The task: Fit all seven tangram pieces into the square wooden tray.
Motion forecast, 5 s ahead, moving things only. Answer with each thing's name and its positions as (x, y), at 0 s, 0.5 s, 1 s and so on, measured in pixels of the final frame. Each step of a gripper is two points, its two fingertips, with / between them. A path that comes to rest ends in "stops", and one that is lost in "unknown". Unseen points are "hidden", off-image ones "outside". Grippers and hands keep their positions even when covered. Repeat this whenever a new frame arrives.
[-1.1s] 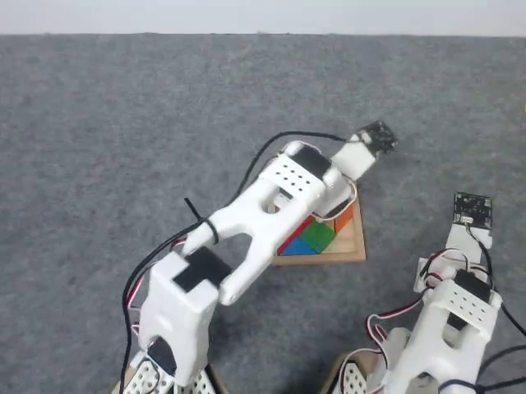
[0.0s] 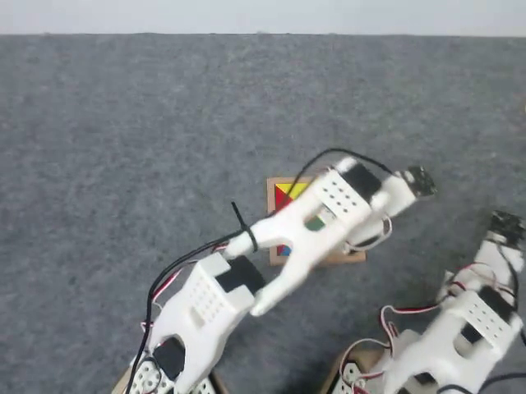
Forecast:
purple triangle tangram piece: hidden hidden (328, 239) (329, 237) (331, 236) (333, 236) (336, 238) (338, 240) (343, 241) stops
left gripper: (344, 231)/(352, 236) (337, 233)/(345, 239) (329, 231)/(338, 239) (330, 225)/(340, 233) (337, 214)/(346, 221) (325, 219)/(334, 226) (325, 219)/(334, 226) (325, 218)/(334, 226) (328, 227)/(336, 234) (249, 185)/(260, 190) (181, 190)/(194, 193)
right gripper: (460, 277)/(471, 282) (468, 287)/(478, 292) (467, 286)/(477, 291) (466, 284)/(476, 290) (464, 282)/(474, 287) (463, 281)/(474, 287) (462, 280)/(473, 286) (461, 279)/(472, 285) (461, 279)/(472, 285) (430, 263)/(441, 265) (404, 257)/(416, 256)

